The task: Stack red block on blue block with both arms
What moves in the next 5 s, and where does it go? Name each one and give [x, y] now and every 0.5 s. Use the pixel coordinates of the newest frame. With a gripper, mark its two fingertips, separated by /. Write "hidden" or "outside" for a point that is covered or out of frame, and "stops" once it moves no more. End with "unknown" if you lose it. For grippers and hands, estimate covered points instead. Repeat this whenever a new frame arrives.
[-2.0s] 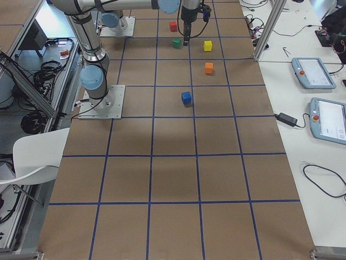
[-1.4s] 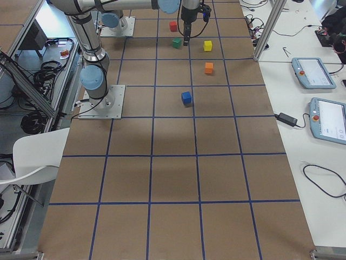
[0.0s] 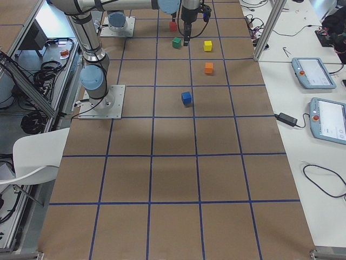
red block: [173, 26] [173, 26] [177, 29] [185, 33] [190, 40] [189, 52] [189, 58] stops
left gripper: [174, 22]/[174, 17] [173, 26]/[173, 22] [177, 31]/[177, 27] [184, 35]/[184, 31] [189, 42]/[189, 38] [189, 54]/[189, 50] [188, 56]/[188, 51] [188, 51]/[188, 45] outside outside outside
right gripper: [185, 46]/[186, 40] [185, 46]/[186, 40] [186, 46]/[186, 41] [186, 46]/[186, 41] [186, 46]/[186, 41] [187, 47]/[187, 41] [191, 49]/[191, 44] [196, 52]/[196, 46] [200, 52]/[200, 47] [203, 53]/[203, 48] [202, 55]/[202, 50]

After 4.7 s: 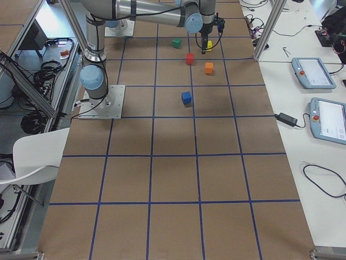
red block: [190, 58] [190, 58] [190, 58] [190, 58] [190, 58] [190, 58] [191, 63] [191, 68] [192, 73] [191, 78] [189, 84]
right gripper: [204, 54]/[204, 48] [200, 56]/[201, 51] [197, 58]/[198, 53] [195, 60]/[195, 55] [193, 61]/[193, 55] [191, 62]/[191, 56] [192, 66]/[192, 61] [193, 72]/[193, 67] [194, 77]/[193, 72] [193, 82]/[192, 77] [192, 87]/[190, 82]

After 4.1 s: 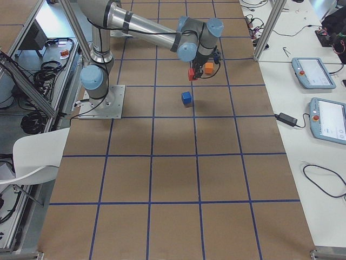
red block: [192, 74] [191, 79] [189, 85] [187, 90] stops
right gripper: [195, 78]/[194, 73] [193, 83]/[192, 78] [191, 88]/[190, 83] [190, 93]/[188, 88] [190, 94]/[188, 89] [190, 94]/[188, 89] [190, 96]/[188, 89] [191, 97]/[188, 89] [191, 89]/[188, 81] [191, 75]/[189, 68] [189, 63]/[188, 56]

